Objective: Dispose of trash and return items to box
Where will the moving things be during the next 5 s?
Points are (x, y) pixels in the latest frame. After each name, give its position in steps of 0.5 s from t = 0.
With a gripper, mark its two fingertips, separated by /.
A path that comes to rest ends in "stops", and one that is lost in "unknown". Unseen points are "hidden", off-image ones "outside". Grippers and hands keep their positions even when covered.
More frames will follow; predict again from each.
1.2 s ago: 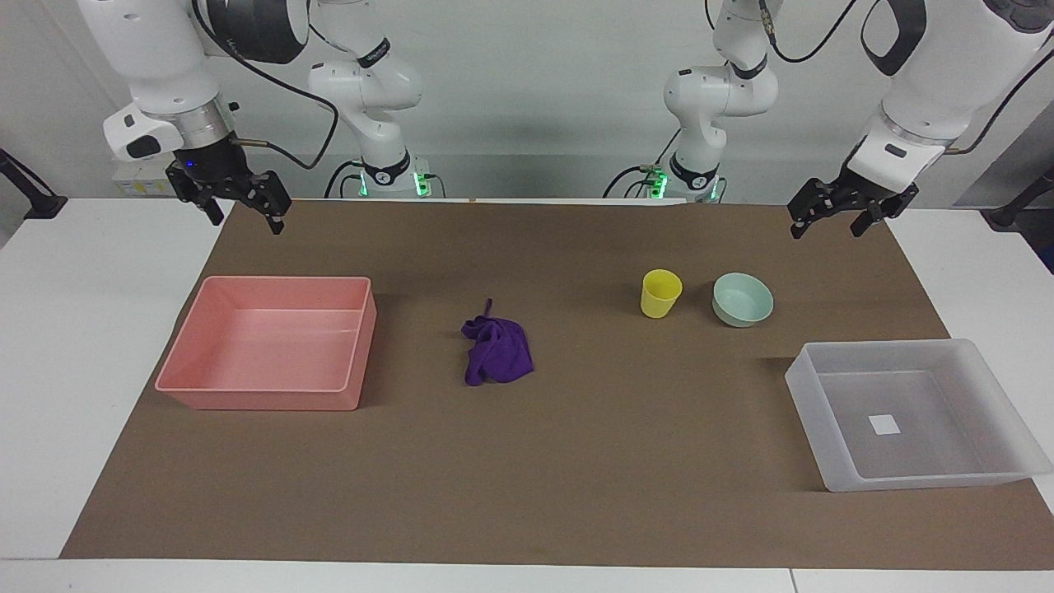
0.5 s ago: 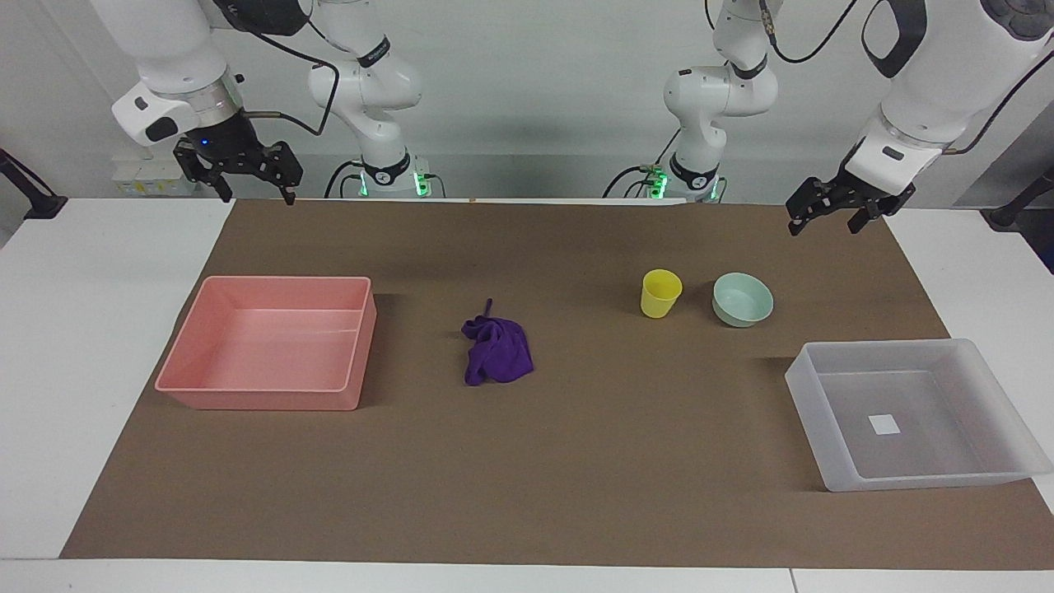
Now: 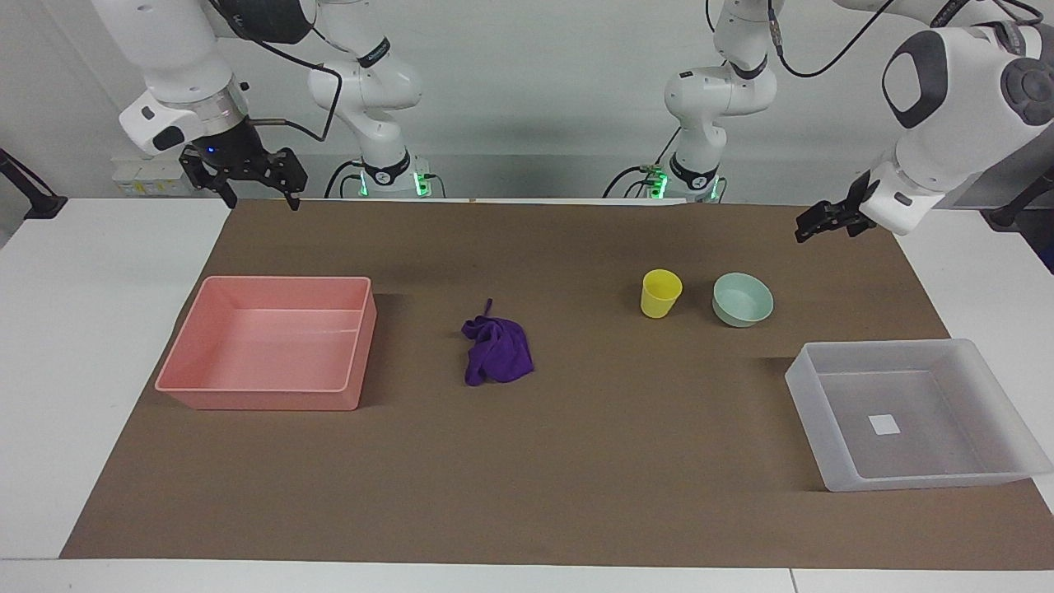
purple cloth: (497, 349) (497, 349) (497, 349) (497, 350) (498, 351) (471, 331) (401, 294) (322, 275) (288, 295) (299, 331) (302, 343)
pale green bowl: (743, 300) (743, 300) (741, 299) (739, 293) (798, 277) (877, 313) (903, 380) (891, 407) (880, 410) stops
robot's left gripper: (802, 241)/(849, 235) (773, 279)/(812, 273) (744, 284)/(777, 279) (752, 285)/(754, 285) (809, 261)/(810, 261) (910, 291)/(911, 291) (938, 371)/(938, 371) (905, 392)/(906, 392) (933, 386)/(959, 379) (789, 317)/(836, 316) (671, 277)/(715, 284)
robot's right gripper: (237, 205)/(295, 207) (288, 238)/(345, 237) (400, 325)/(453, 319) (469, 362)/(516, 354) (479, 365)/(503, 362) (470, 334)/(473, 334) (391, 286)/(395, 286) (312, 261)/(316, 261) (267, 287)/(271, 287) (289, 335)/(293, 335) (277, 349)/(304, 350)

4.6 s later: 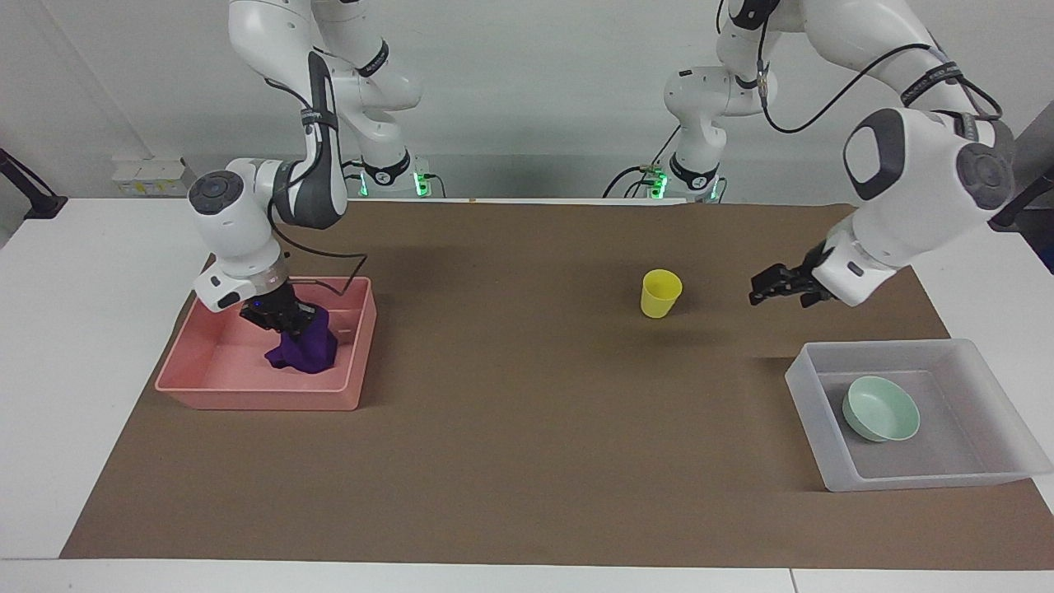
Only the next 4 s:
yellow cup: (660, 293) (660, 293) (662, 290) (688, 286) (812, 298) (887, 366) (890, 400) stops
robot's left gripper: (751, 297)/(797, 300) (660, 284)/(702, 290) (669, 293)/(683, 294) (692, 291)/(693, 291) (837, 284)/(838, 284) (924, 363)/(925, 363) (904, 390)/(907, 388) (919, 367)/(951, 352) (849, 264)/(900, 256)
robot's right gripper: (291, 341)/(294, 341) (272, 348)/(310, 350) (301, 326)/(350, 331) (248, 242)/(304, 246) (208, 200)/(265, 205) (211, 211)/(269, 214) (225, 205)/(285, 206) stops

